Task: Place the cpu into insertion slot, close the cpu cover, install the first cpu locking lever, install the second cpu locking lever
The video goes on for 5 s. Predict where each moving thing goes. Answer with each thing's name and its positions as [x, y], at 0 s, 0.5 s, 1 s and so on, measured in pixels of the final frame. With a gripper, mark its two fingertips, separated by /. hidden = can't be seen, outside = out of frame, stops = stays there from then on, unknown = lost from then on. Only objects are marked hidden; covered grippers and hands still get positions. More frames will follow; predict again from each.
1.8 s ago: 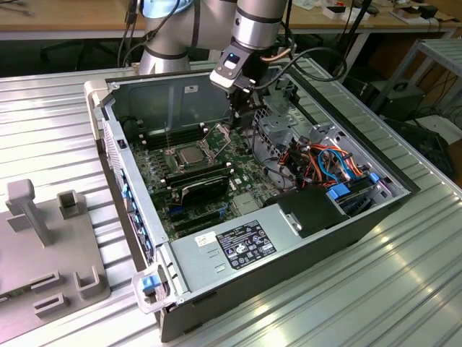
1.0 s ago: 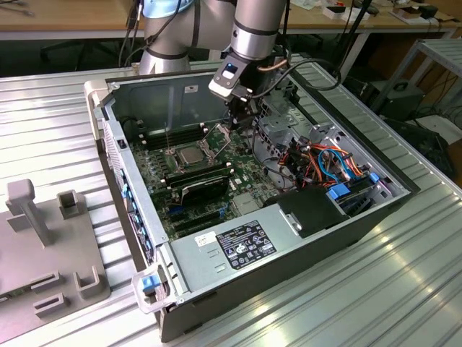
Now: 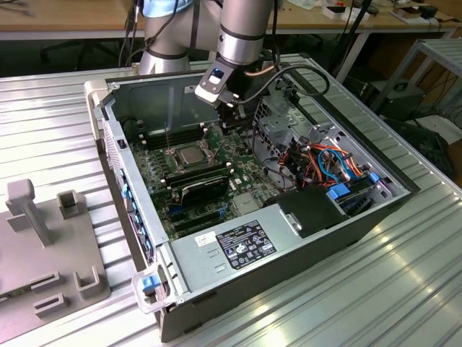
metal CPU socket cover: [212, 141] [206, 145] [200, 149] [194, 153] stops
gripper: [223, 132]/[223, 131] [214, 134]/[214, 134] [209, 135]/[209, 135] [208, 136]/[208, 136] [201, 137]/[201, 137] [196, 139]/[195, 139] [195, 139]/[195, 139] [195, 139]/[195, 139] [195, 139]/[195, 139] [196, 139]/[195, 139] [197, 133]/[196, 133]

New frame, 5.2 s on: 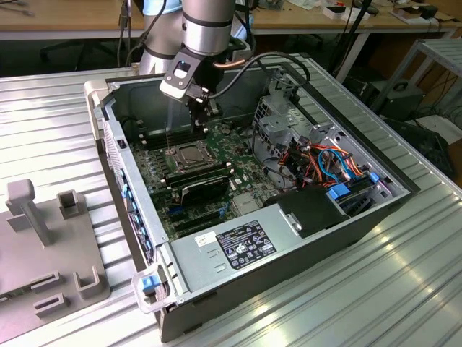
gripper: [197, 130]/[197, 130] [197, 130]/[197, 130] [197, 130]/[197, 130] [197, 130]/[197, 130] [196, 131]/[196, 131] [194, 131]/[193, 131] [190, 132]/[189, 131] [190, 132]/[189, 131] [189, 131]/[189, 131] [185, 132]/[184, 132] [179, 133]/[179, 133]

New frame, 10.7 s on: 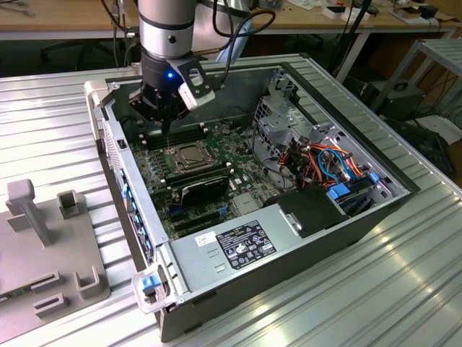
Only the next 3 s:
thin metal CPU locking lever: [167, 137] [167, 137] [167, 137] [168, 137] [177, 138] stops
gripper: [165, 133]/[165, 133] [162, 133]/[162, 133] [161, 129]/[160, 129] [167, 128]/[167, 128] [173, 128]/[173, 128] [174, 128]/[174, 128] [178, 129]/[178, 129]

